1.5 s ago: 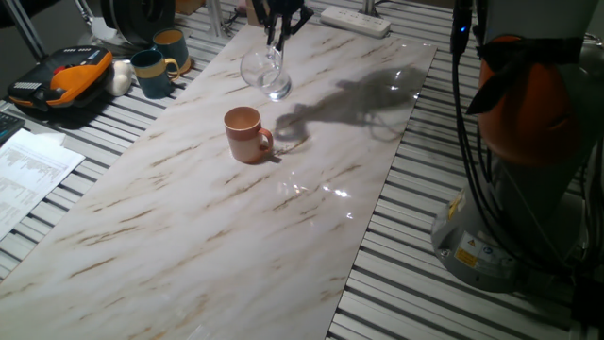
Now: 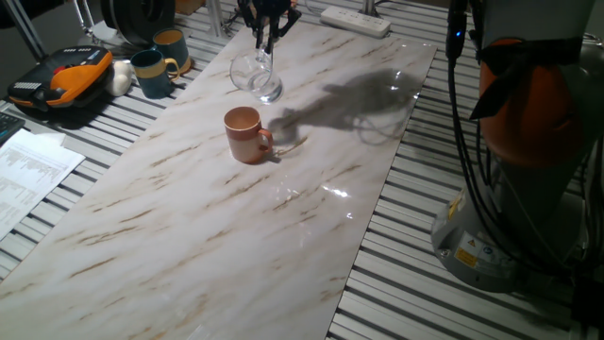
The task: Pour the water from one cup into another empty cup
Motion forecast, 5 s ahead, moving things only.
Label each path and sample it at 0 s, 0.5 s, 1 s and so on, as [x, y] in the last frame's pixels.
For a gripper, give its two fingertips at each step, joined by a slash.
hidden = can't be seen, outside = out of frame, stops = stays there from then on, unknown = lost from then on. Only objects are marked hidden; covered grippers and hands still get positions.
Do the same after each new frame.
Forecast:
clear glass mug: [257, 76] [255, 76] [249, 74] [248, 72] [247, 71] [246, 71] [246, 71] [248, 71] stops
gripper: [260, 50]/[267, 52] [259, 50]/[267, 53] [253, 47]/[260, 50] [252, 46]/[259, 49] [250, 45]/[257, 47] [247, 46]/[254, 47] [246, 45]/[254, 47] [246, 46]/[254, 47] [245, 48]/[252, 48] stops

